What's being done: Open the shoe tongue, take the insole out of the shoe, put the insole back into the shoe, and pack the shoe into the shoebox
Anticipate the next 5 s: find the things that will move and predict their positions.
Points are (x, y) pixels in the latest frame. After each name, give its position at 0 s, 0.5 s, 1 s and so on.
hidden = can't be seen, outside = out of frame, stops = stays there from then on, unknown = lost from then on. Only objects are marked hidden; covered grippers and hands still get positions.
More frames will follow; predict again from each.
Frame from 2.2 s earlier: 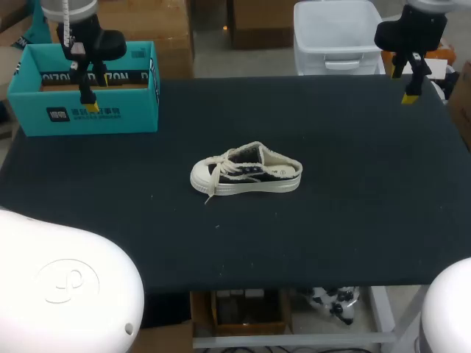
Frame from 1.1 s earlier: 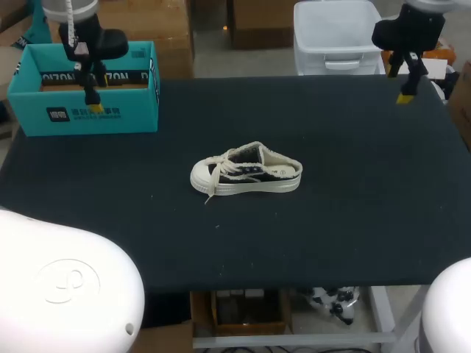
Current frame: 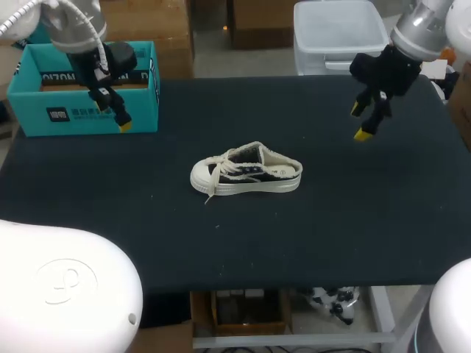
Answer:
robot's left gripper: (114, 114) (123, 131) (141, 131) (144, 136) (165, 146) (173, 149) (179, 150) (182, 152) (203, 146) (235, 140) (250, 146)
robot's right gripper: (359, 123) (336, 134) (316, 156) (305, 163) (302, 169) (296, 173) (288, 175) stops

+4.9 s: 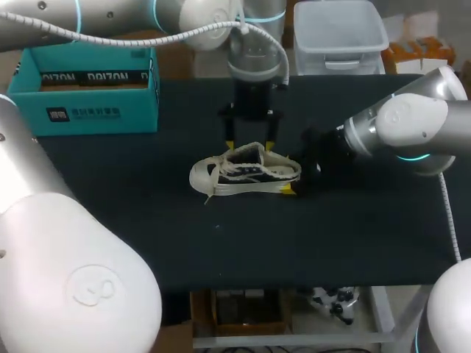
robot's left gripper: (249, 144) (249, 154) (241, 150) (217, 150) (204, 158) (209, 155) (212, 145) (221, 141) (227, 142) (243, 149) (248, 155)

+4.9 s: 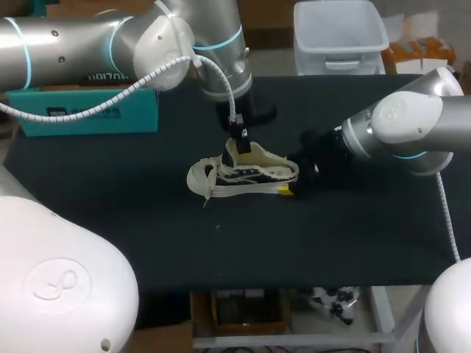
white and blue insole: (247, 177) (247, 177) (247, 177) (247, 177) (247, 177) (247, 177) (247, 176) (249, 174) (249, 173) (255, 166) (262, 161)
robot's left gripper: (247, 151) (249, 169) (247, 178) (249, 180) (250, 180) (250, 180) (251, 173) (253, 166) (254, 165) (261, 159) (268, 152)

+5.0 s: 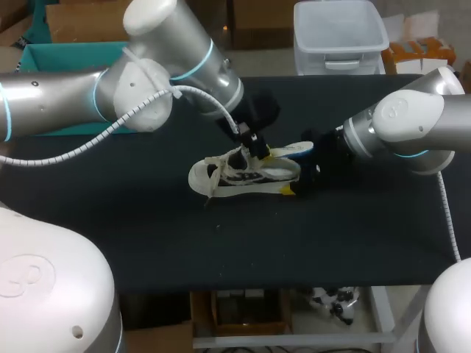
black and white canvas shoe: (244, 174) (245, 173) (247, 173) (247, 173) (247, 173) (247, 173) (246, 173) (244, 172) (243, 171) (249, 179) (255, 182)
white and blue insole: (262, 161) (269, 150) (260, 138) (228, 136) (186, 143) (165, 148) (162, 149) (167, 143) (185, 129) (203, 124) (209, 128)
robot's left gripper: (268, 152) (272, 139) (267, 126) (229, 121) (186, 129) (164, 135) (161, 134) (165, 129) (186, 112) (207, 109) (212, 111)
robot's right gripper: (285, 177) (286, 177) (304, 170) (303, 144) (277, 144) (260, 151) (256, 152) (252, 151) (255, 151) (262, 161) (269, 166)

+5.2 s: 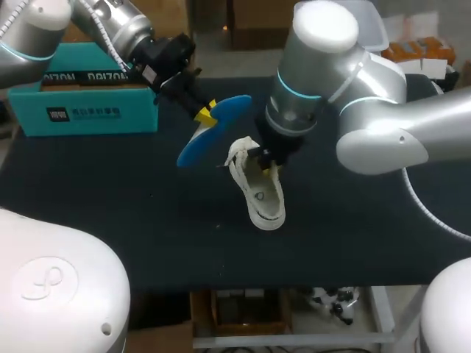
white and blue insole: (211, 129) (209, 130) (210, 127) (218, 137) (227, 144) (235, 146) (237, 145) (243, 147) (249, 149) (252, 165) (255, 176)
robot's left gripper: (214, 115) (211, 115) (213, 110) (215, 121) (230, 127) (234, 130) (233, 129) (239, 132) (246, 133) (253, 144) (255, 163)
robot's right gripper: (272, 167) (279, 161) (294, 147) (297, 150) (301, 151) (293, 157) (288, 166) (285, 169) (281, 165) (276, 172) (274, 174)

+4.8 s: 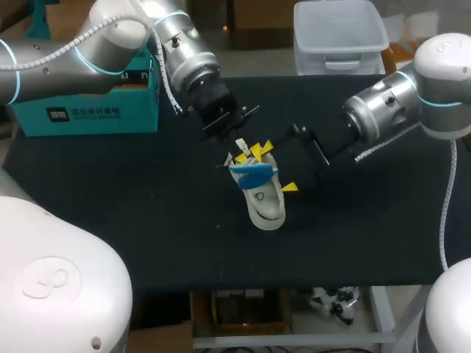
white and blue insole: (255, 175) (257, 178) (260, 182) (263, 186) (267, 191) (269, 194) stops
robot's left gripper: (255, 159) (258, 166) (261, 172) (261, 175) (248, 153) (229, 134) (221, 121) (214, 120) (206, 135) (207, 155) (206, 157)
robot's right gripper: (275, 174) (272, 175) (271, 179) (272, 180) (273, 184) (276, 186) (276, 186) (277, 188) (279, 185) stops

